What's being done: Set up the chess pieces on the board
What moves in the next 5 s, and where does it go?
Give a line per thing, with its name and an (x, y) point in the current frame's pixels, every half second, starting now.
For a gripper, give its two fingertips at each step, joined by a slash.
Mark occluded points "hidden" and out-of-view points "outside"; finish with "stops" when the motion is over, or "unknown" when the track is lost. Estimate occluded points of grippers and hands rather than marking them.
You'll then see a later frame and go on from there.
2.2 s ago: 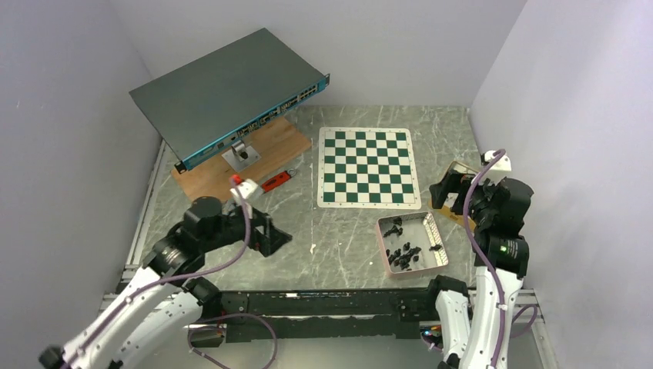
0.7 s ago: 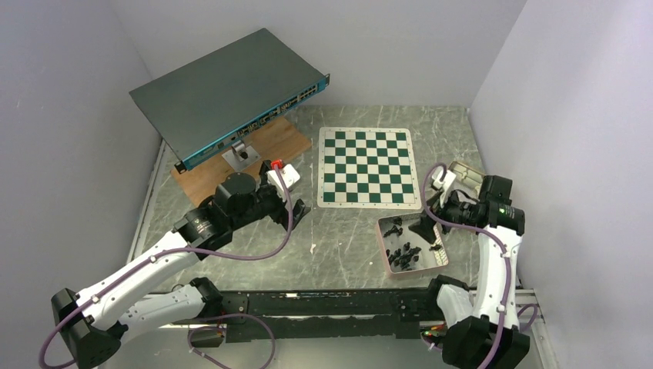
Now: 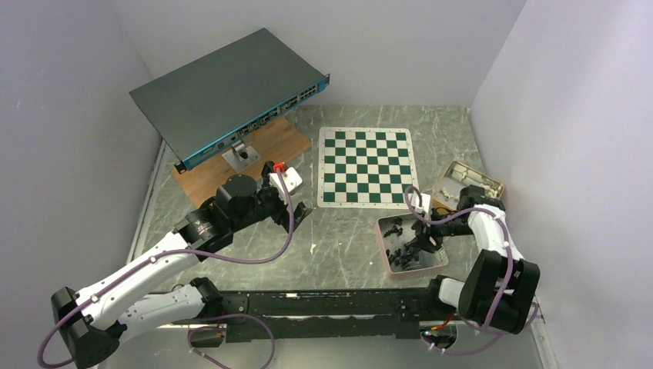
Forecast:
black chess piece: (406, 247) (406, 247) (406, 247) (406, 246) (411, 235) (406, 219) (389, 205) (361, 193) (355, 194) stops
robot's right gripper: (408, 244)/(411, 229) (406, 245)/(407, 233) (407, 244)/(407, 238) (406, 244)/(407, 242) (409, 236)/(410, 234) (413, 212)/(414, 210) (387, 201)/(388, 200) (360, 189)/(360, 188) (350, 188)/(351, 187) stops

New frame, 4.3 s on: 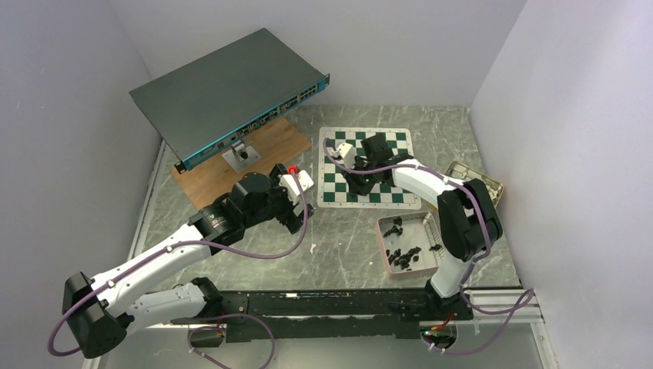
robot's left gripper: (295, 186)/(313, 212) (295, 187)/(313, 213) (295, 187)/(313, 213) (295, 187)/(313, 213) (295, 186)/(313, 213) (295, 186)/(313, 213) (298, 188)/(315, 216) (300, 190)/(316, 218) (301, 191)/(317, 219) (303, 180)/(321, 205) (317, 147)/(339, 160)
robot's right gripper: (350, 191)/(351, 190) (348, 191)/(349, 190) (349, 193)/(350, 191) (348, 194)/(350, 191) (350, 194)/(358, 183) (374, 204)/(376, 189) (395, 231)/(398, 211) (398, 230)/(402, 210) (402, 237)/(405, 213) stops

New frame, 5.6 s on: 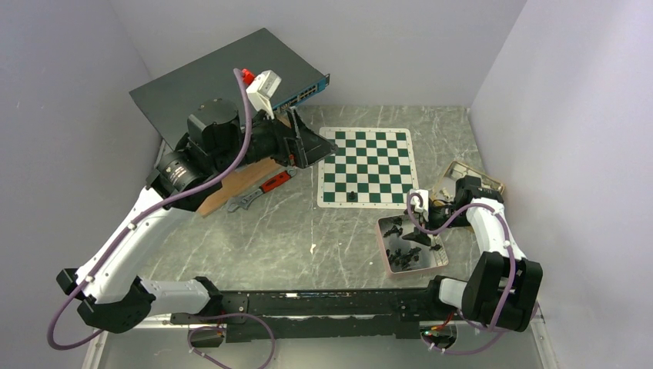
black chess piece: (397, 230) (397, 230) (397, 230) (397, 230) (397, 230) (397, 231) (402, 227) (391, 207) (393, 194) (409, 195) (410, 196)
black chess piece: (390, 232) (390, 232) (390, 232) (390, 232) (390, 232) (390, 232) (392, 234) (395, 238) (396, 243) stops
robot's left gripper: (314, 141)/(337, 146) (306, 157)/(328, 171) (309, 191)/(321, 220) (310, 186)/(322, 218) (310, 186)/(322, 218) (310, 186)/(322, 218) (309, 185)/(322, 217) stops
robot's right gripper: (403, 237)/(404, 213) (403, 237)/(404, 214) (405, 237)/(404, 223) (402, 232)/(401, 221) (401, 231)/(400, 224) (400, 231)/(400, 228) (404, 231)/(404, 230) (393, 194)/(394, 193) (397, 187)/(398, 186) (408, 192)/(409, 191) (409, 193)/(410, 193)

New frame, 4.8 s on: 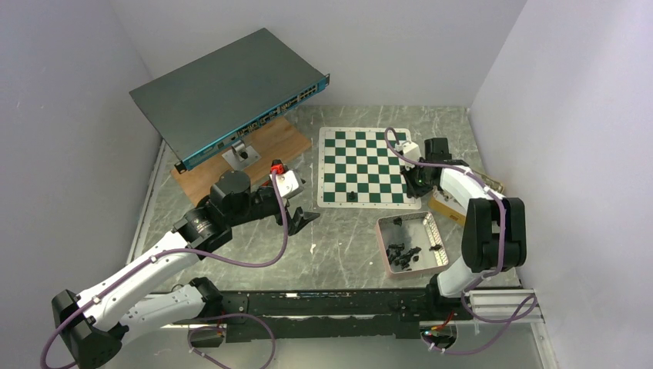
robot's right gripper: (409, 192)/(410, 192) (408, 195)/(409, 194) (409, 195)/(410, 195) (408, 195)/(411, 194) (405, 198)/(416, 192) (401, 187)/(410, 177) (397, 219)/(398, 205) (397, 236)/(395, 221) (404, 245)/(403, 231) (403, 246)/(401, 234) (400, 247)/(398, 239)

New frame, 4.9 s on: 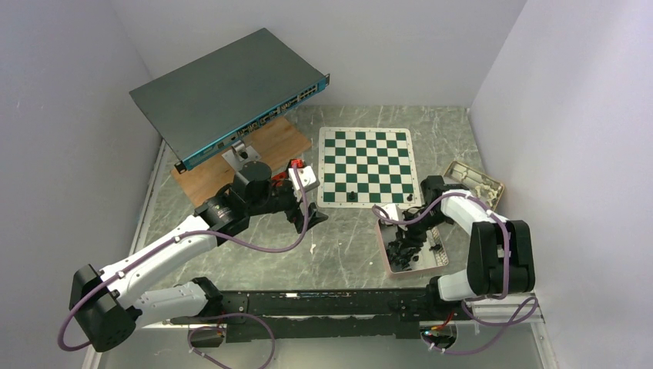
black chess piece: (396, 243) (396, 243) (400, 239) (391, 222) (383, 210) (382, 209) (382, 209) (380, 209) (373, 207) (364, 203) (362, 195)
robot's left gripper: (315, 187)/(327, 217) (317, 189)/(328, 219) (321, 193)/(330, 223) (328, 187)/(342, 210) (344, 192)/(361, 188) (367, 202)/(377, 203) (377, 207)/(383, 209) (380, 208)/(380, 208) (376, 206)/(376, 206) (363, 197)/(363, 197) (368, 189)/(368, 189)
robot's right gripper: (400, 247)/(398, 237) (399, 247)/(398, 240) (403, 239)/(403, 238) (399, 223)/(399, 221) (384, 213)/(384, 210) (383, 212)/(383, 210) (382, 211)/(382, 210) (382, 211)/(382, 210) (382, 219)/(382, 206) (389, 218)/(394, 199) (410, 194)/(425, 181)

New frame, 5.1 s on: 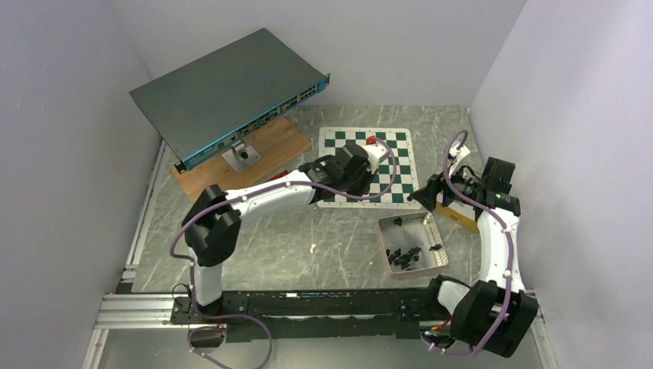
robot's left gripper: (368, 189)/(368, 189) (369, 191)/(369, 191) (366, 190)/(366, 190) (367, 191)/(367, 191) (367, 193)/(367, 193) (367, 194)/(367, 194) (366, 195)/(366, 195) (365, 193)/(367, 195) (364, 193)/(367, 196) (360, 192)/(370, 200) (364, 172)/(377, 184)

